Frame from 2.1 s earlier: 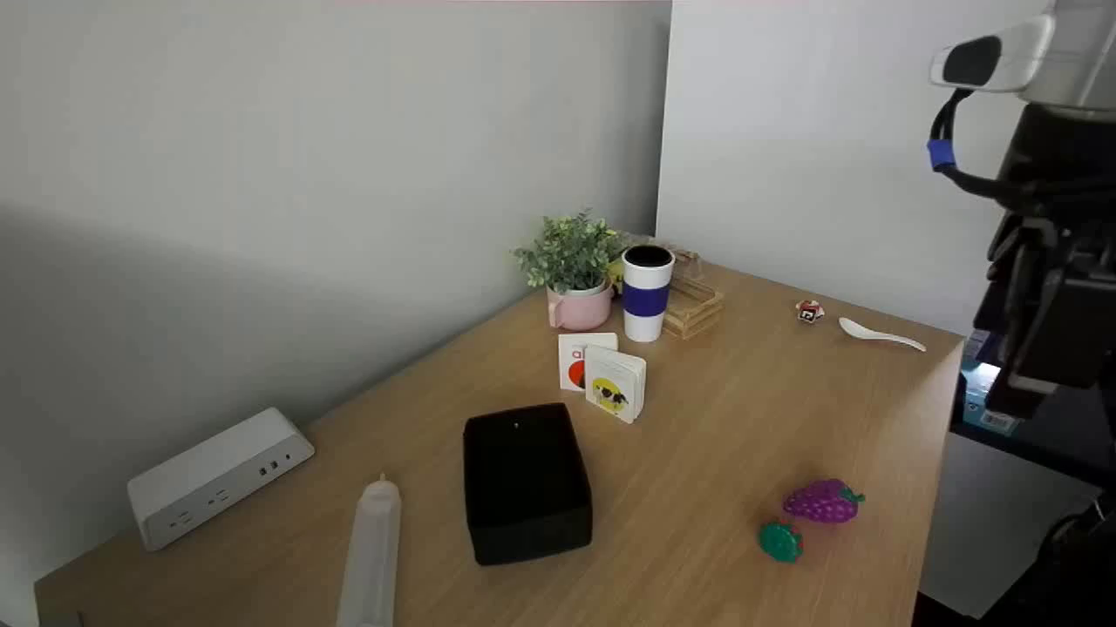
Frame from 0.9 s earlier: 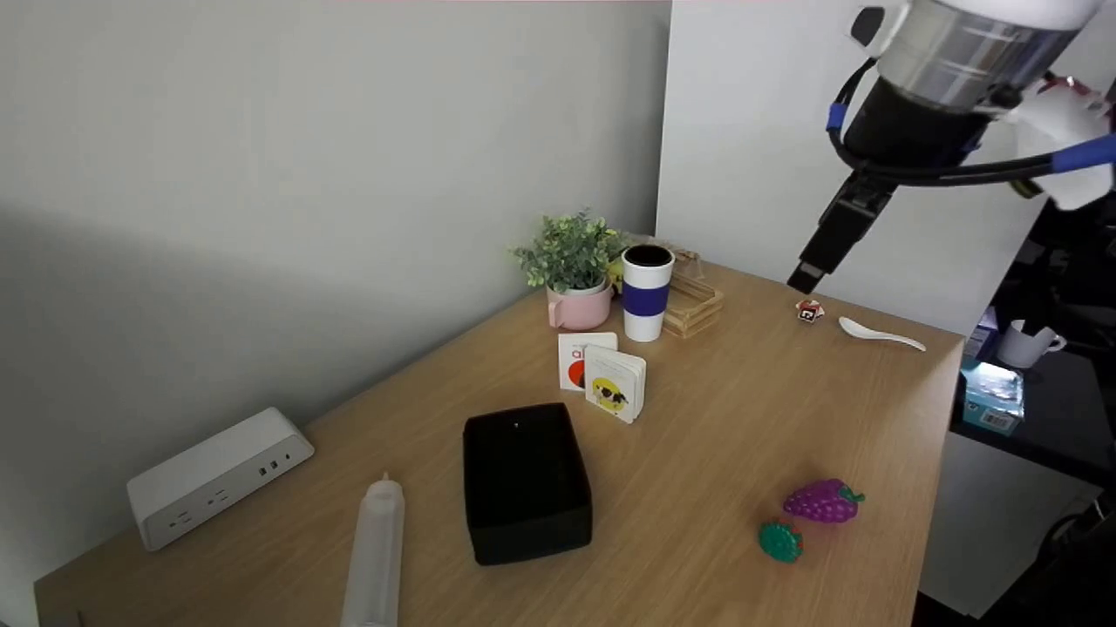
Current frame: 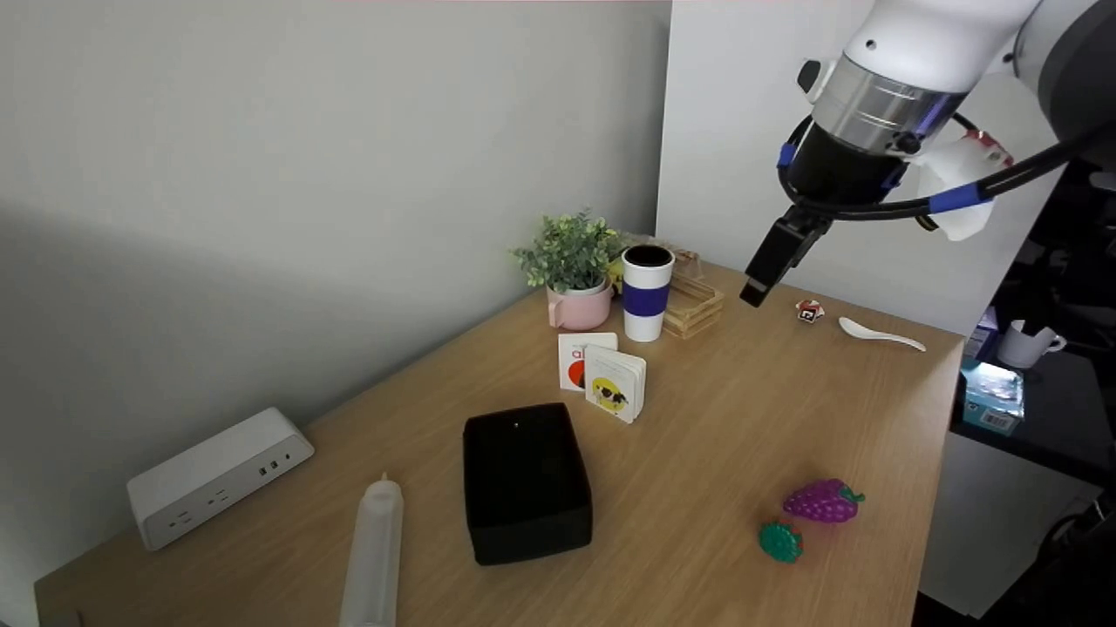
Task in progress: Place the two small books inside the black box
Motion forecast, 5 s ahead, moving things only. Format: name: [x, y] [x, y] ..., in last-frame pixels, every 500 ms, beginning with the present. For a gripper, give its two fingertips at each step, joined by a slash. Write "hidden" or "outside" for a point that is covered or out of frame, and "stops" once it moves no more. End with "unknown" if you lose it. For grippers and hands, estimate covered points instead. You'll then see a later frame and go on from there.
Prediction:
small white book with cow cover: [614, 383] [614, 383] [614, 383] [614, 383] [614, 383] [614, 383] [614, 384] [612, 385] [603, 386] [589, 374] [571, 366]
gripper: [783, 261]/[750, 298] [740, 276]/[707, 307] [686, 315]/[657, 345] [685, 315]/[656, 346] [676, 322]/[646, 350] [648, 347]/[618, 374] [628, 366]/[598, 393] [623, 378]/[606, 393] [610, 378]/[605, 382] [597, 362]/[592, 367] [578, 350]/[573, 356]

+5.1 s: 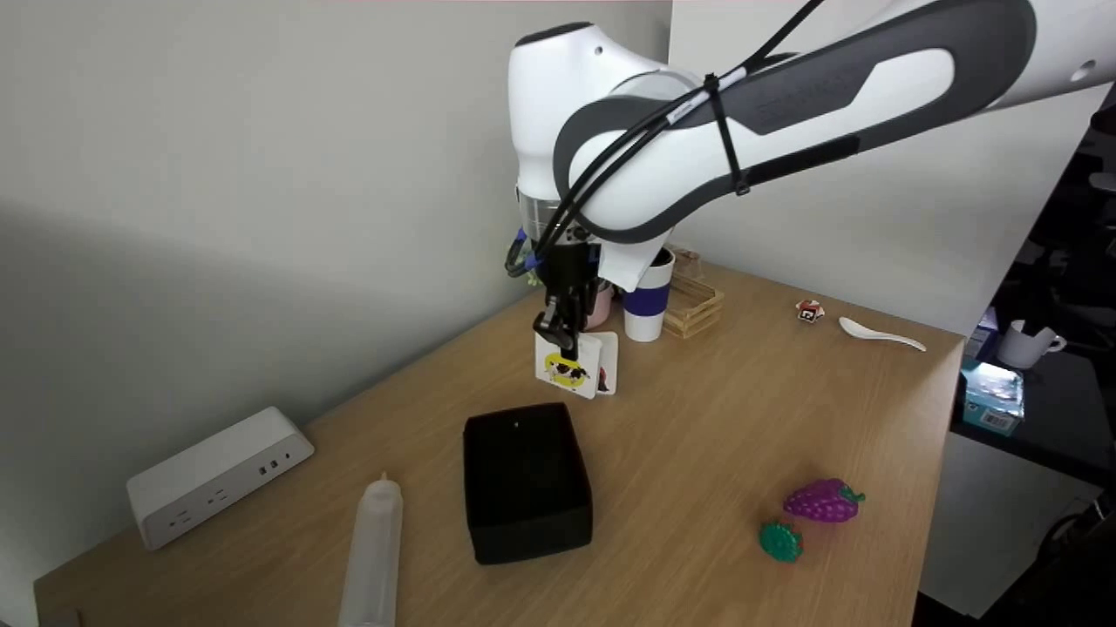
small white book with cow cover: [567, 364] [563, 364] [558, 378] [575, 394] [588, 404] [557, 392] [507, 378] [526, 393] [566, 415] [600, 423] [593, 408]
black box: [527, 484] [527, 484] [527, 484] [527, 484] [527, 484] [527, 484] [527, 484] [529, 485] [547, 485] [581, 482] [582, 481]
gripper: [574, 350]/[571, 357] [571, 354]/[567, 361] [564, 367]/[562, 374] [582, 382]/[582, 389] [593, 392]/[595, 399] [561, 374]/[563, 381] [514, 368]/[514, 375] [530, 381]/[530, 386] [578, 408]/[579, 413] [607, 412]/[609, 417] [590, 381]/[591, 396]

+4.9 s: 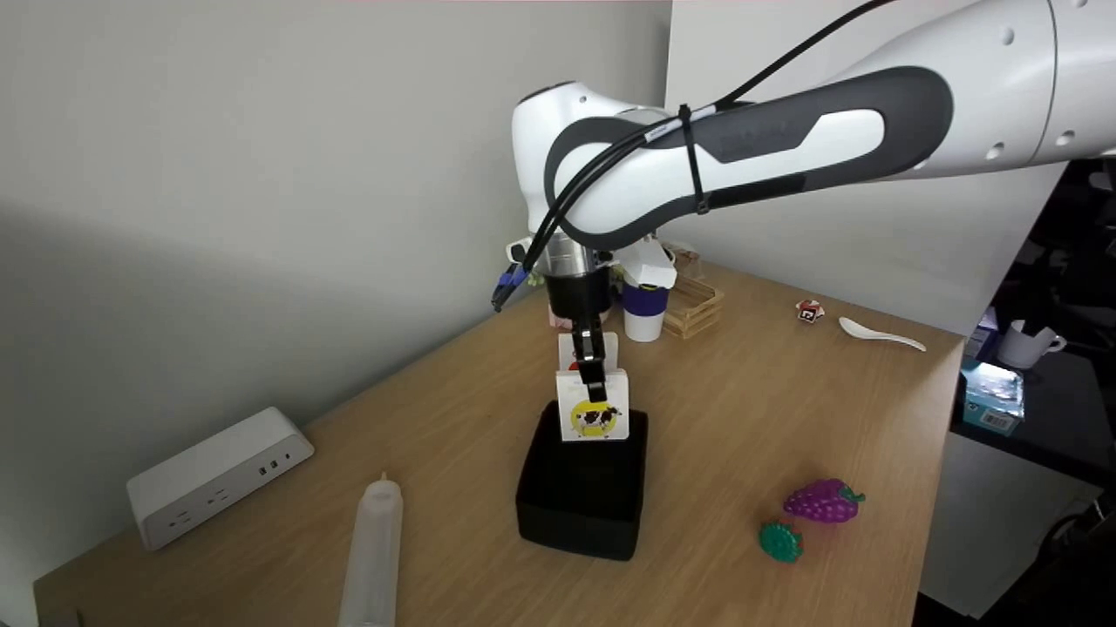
small white abc book with bear cover: [588, 364] [588, 364] [588, 364] [588, 364] [588, 364] [588, 364] [586, 360] [583, 350] [579, 340] [568, 316] [536, 285]
gripper: [598, 393]/[599, 401] [583, 363]/[581, 395] [581, 338]/[572, 379] [579, 303]/[565, 342] [594, 296]/[578, 333] [602, 308]/[587, 344] [610, 335]/[595, 371] [610, 353]/[602, 373] [604, 354]/[601, 360] [587, 314]/[584, 320] [557, 286]/[553, 292]

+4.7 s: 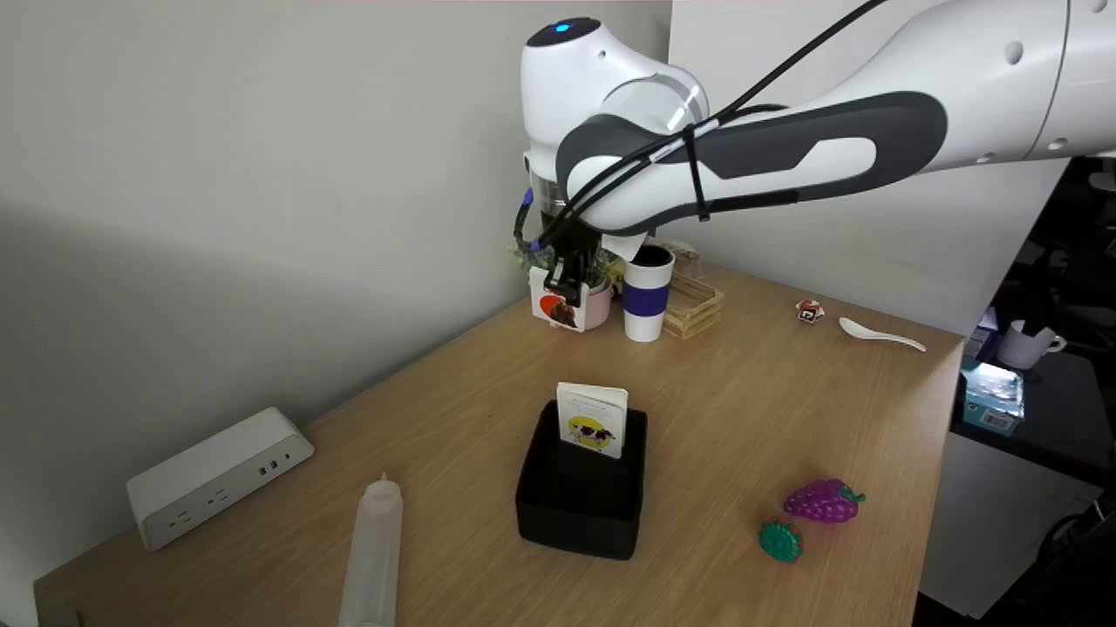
small white abc book with bear cover: [558, 298] [516, 275] [459, 277] [450, 310] [490, 339] [534, 368] [577, 397] [577, 409] [577, 420] [580, 424] [587, 425]
gripper: [577, 297]/[573, 303] [534, 277]/[530, 283] [483, 283]/[478, 288] [476, 313]/[474, 317] [541, 351]/[540, 353] [604, 372]/[604, 374] [600, 384]/[600, 388] [603, 413]/[602, 419] [599, 411]/[597, 417] [597, 408]/[594, 419] [598, 392]/[585, 428]

